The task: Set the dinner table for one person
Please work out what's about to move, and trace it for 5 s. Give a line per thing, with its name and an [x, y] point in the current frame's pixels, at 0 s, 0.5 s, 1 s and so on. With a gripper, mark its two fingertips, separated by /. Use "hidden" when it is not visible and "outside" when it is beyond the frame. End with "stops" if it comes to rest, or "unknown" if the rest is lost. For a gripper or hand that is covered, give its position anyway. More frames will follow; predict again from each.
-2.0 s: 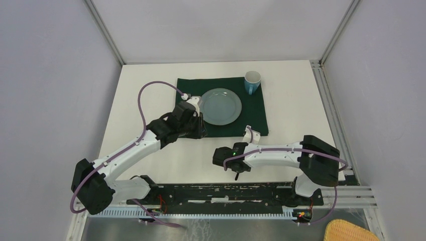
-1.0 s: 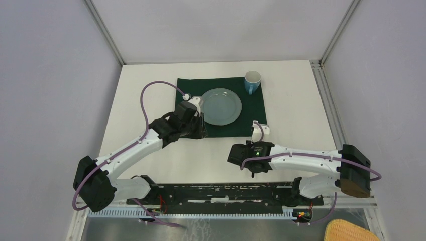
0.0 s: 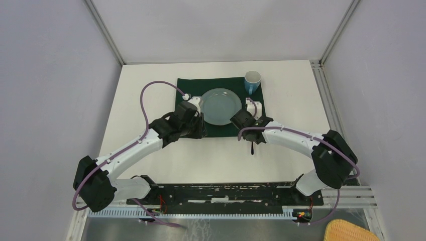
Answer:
dark long spoon: [252, 135] [251, 124] [251, 115] stops
robot's right gripper: [253, 134]/[253, 134] [254, 123]/[254, 123] [251, 116]/[251, 116] [251, 114]/[251, 114] [251, 114]/[251, 114] [251, 113]/[251, 113] [250, 112]/[253, 112] [258, 96]/[262, 97] [258, 106]/[261, 106] [254, 113]/[256, 113] [252, 111]/[255, 111]

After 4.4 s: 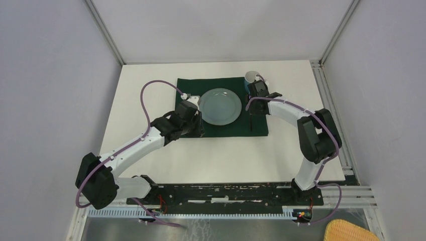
robot's right gripper: [254, 112]/[257, 112] [252, 111]/[255, 111] [251, 107]/[253, 107] [252, 83]/[256, 83] [256, 78]/[260, 79] [261, 78]/[265, 79] [259, 79]/[263, 80] [258, 79]/[261, 80] [260, 79]/[260, 79] stops

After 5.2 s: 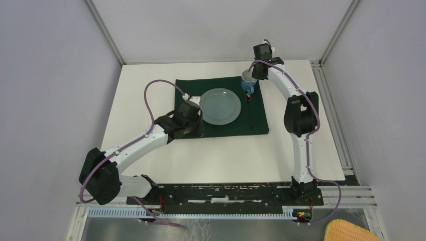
robot's left gripper: [200, 132]/[203, 132] [200, 132]/[203, 132] [200, 132]/[203, 132] [200, 132]/[203, 132] [200, 132]/[203, 132] [200, 132]/[203, 132] [200, 132]/[203, 132] [200, 132]/[203, 132] [200, 132]/[203, 132] [199, 131]/[202, 131] [189, 118]/[193, 118]
robot's right gripper: [257, 78]/[257, 78] [258, 78]/[258, 78] [257, 76]/[257, 76] [256, 70]/[256, 70] [255, 72]/[255, 72] [255, 74]/[255, 74] [255, 75]/[255, 75] [253, 76]/[254, 76] [249, 72]/[255, 74] [255, 71]/[259, 72] [265, 99]/[265, 99]

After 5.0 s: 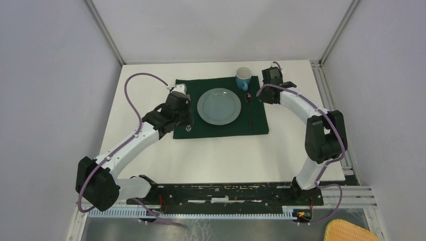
robot's right gripper: [265, 100]/[265, 100] [262, 106]/[262, 106] [260, 108]/[260, 108] [259, 106]/[259, 106] [256, 100]/[256, 100] [256, 103]/[256, 103] [257, 104]/[257, 104] [258, 106]/[258, 106] [258, 106]/[258, 106] [259, 99]/[266, 101] [263, 100]/[263, 100]

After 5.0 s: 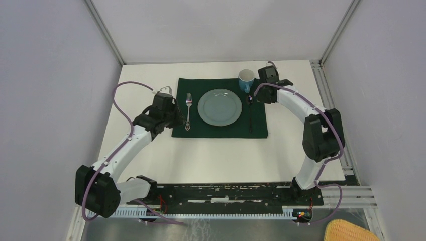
robot's left gripper: [181, 120]/[184, 119] [179, 121]/[183, 120] [179, 122]/[183, 121] [179, 122]/[183, 121] [179, 122]/[183, 121] [179, 122]/[183, 121] [179, 122]/[183, 121] [172, 121]/[184, 117] [162, 116]/[180, 111] [152, 112]/[171, 109] [153, 115]/[172, 114]
robot's right gripper: [263, 101]/[263, 101] [259, 109]/[259, 109] [258, 110]/[258, 110] [259, 109]/[259, 109] [259, 108]/[259, 108] [260, 108]/[260, 108] [261, 106]/[263, 107] [255, 85]/[273, 89] [262, 91]/[282, 94] [271, 97]/[292, 99] [270, 104]/[290, 103]

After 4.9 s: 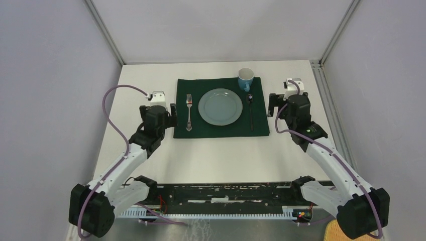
robot's left gripper: [153, 116]/[171, 114] [147, 108]/[164, 104] [147, 111]/[165, 107] [145, 112]/[162, 109] [147, 115]/[163, 112] [148, 114]/[164, 111] [147, 118]/[163, 115] [149, 116]/[165, 114] stops
robot's right gripper: [271, 104]/[291, 103] [275, 104]/[295, 103] [275, 101]/[294, 101] [279, 103]/[297, 104] [280, 103]/[298, 104] [284, 104]/[303, 106] [282, 112]/[300, 114] [279, 114]/[296, 115] stops

